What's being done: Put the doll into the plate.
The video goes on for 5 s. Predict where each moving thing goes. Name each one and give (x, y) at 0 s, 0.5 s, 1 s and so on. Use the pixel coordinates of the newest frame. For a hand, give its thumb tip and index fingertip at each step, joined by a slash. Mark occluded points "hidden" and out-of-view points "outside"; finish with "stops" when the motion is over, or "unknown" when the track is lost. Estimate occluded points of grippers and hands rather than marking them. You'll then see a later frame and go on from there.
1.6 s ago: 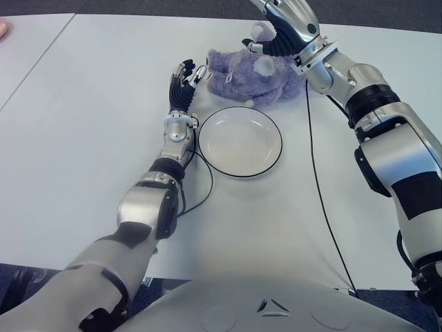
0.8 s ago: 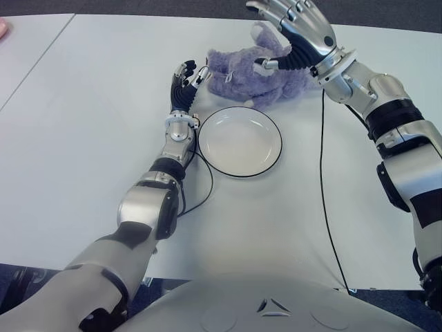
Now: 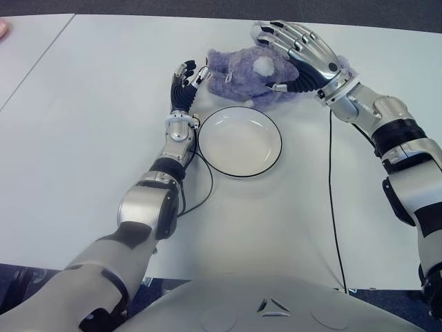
purple plush bunny doll: (274, 71) (274, 72) (275, 72) (275, 72) (275, 71) (276, 69) (277, 67) (279, 67) (281, 68) stops
right robot hand: (266, 85)/(258, 39) (263, 89)/(256, 48) (260, 92)/(255, 56) (258, 88)/(253, 56) (259, 83)/(253, 52) (258, 73)/(254, 45) (257, 67)/(253, 42) (261, 58)/(255, 38) (264, 49)/(258, 33) (268, 41)/(261, 29) (268, 39)/(260, 30)

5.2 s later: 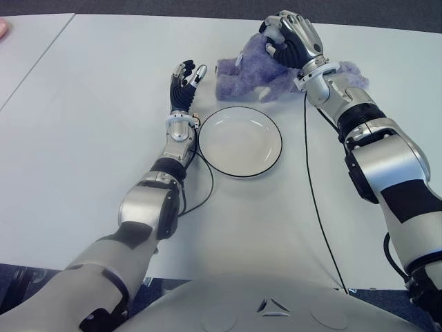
purple plush bunny doll: (282, 68) (274, 59) (266, 50) (256, 40) (247, 30) (232, 26) (226, 34) (225, 49) (225, 64) (231, 78) (241, 93)
left robot hand: (204, 66)/(184, 64) (204, 66)/(184, 64) (204, 66)/(184, 64) (205, 66)/(184, 64) (206, 67)/(184, 64) (206, 68)/(185, 65) (201, 69)/(179, 64) (193, 70)/(168, 63) (184, 72)/(158, 61) (185, 72)/(157, 60) (189, 72)/(160, 59)
right robot hand: (267, 39)/(260, 31) (266, 26)/(257, 18) (264, 14)/(253, 6) (259, 7)/(248, 3) (253, 0)/(243, 0) (249, 0)/(238, 0) (247, 3)/(235, 2) (247, 8)/(234, 5) (247, 13)/(232, 9) (250, 28)/(236, 26) (256, 50)/(244, 48)

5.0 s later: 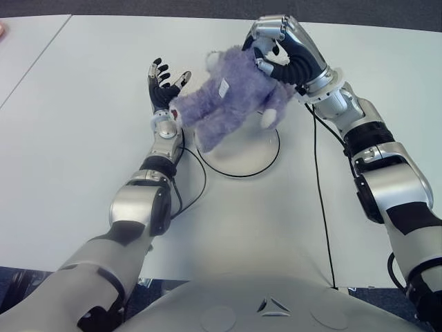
purple plush bunny doll: (241, 93) (245, 98) (246, 106) (250, 110) (251, 111) (251, 111) (250, 112) (248, 114) (246, 115) stops
right robot hand: (256, 50)/(244, 48) (258, 57)/(247, 57) (258, 71)/(247, 71) (262, 90)/(250, 90) (263, 93)/(252, 94) (262, 95)/(251, 97) (262, 97)/(250, 98) (256, 95)/(245, 97) (250, 94)/(239, 96) (244, 91)/(232, 94) (236, 88)/(225, 92)

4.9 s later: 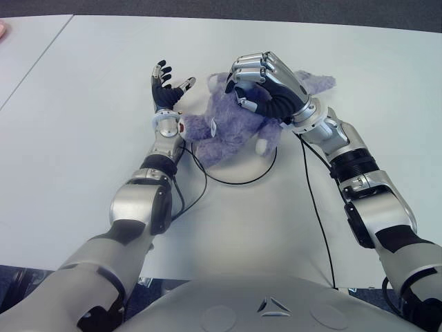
purple plush bunny doll: (244, 116) (242, 116) (240, 115) (232, 105) (221, 102) (218, 105) (221, 110) (224, 115) (230, 120) (235, 122) (236, 124)
white plate with dark rim: (234, 148) (234, 148) (234, 148) (235, 148) (235, 148) (236, 148) (236, 148) (236, 147) (240, 142) (243, 137) (244, 136)
right robot hand: (237, 89)/(226, 92) (233, 86)/(222, 90) (230, 83)/(219, 87) (226, 62)/(214, 67) (222, 50)/(209, 55) (222, 54)/(209, 59) (226, 61)/(213, 66) (230, 69)/(218, 73) (235, 81)/(224, 85) (236, 87)/(226, 91) (236, 92)/(225, 95)

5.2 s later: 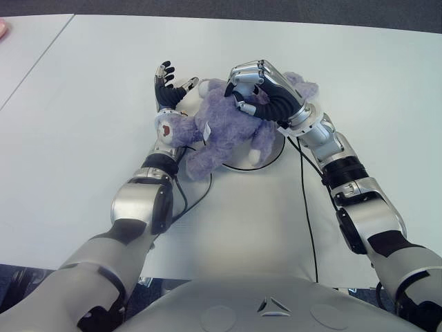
right robot hand: (235, 93)/(225, 96) (230, 119)/(218, 64) (231, 129)/(213, 50) (229, 127)/(210, 50) (232, 105)/(214, 17) (244, 72)/(238, 2) (253, 46)/(258, 0) (260, 27)/(269, 0) (272, 14)/(283, 0) (315, 2)/(325, 0) (335, 0)/(358, 0)

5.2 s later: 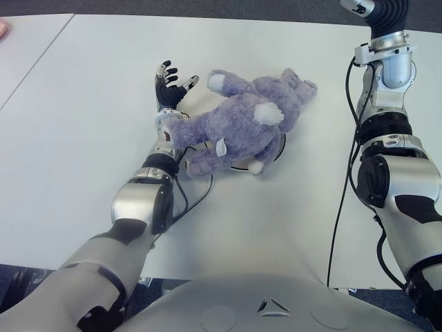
left robot hand: (198, 77)/(170, 61) (198, 78)/(170, 61) (198, 80)/(169, 60) (201, 78)/(173, 59) (203, 76)/(177, 58) (206, 75)/(182, 57) (204, 72)/(181, 57) (201, 71)/(179, 57) (199, 71)/(177, 58) stops
right robot hand: (340, 0)/(369, 0) (334, 34)/(366, 12) (328, 68)/(362, 25) (323, 74)/(353, 39) (317, 80)/(344, 53) (311, 86)/(336, 67) (306, 82)/(331, 65) (302, 82)/(329, 64) (303, 82)/(331, 64) stops

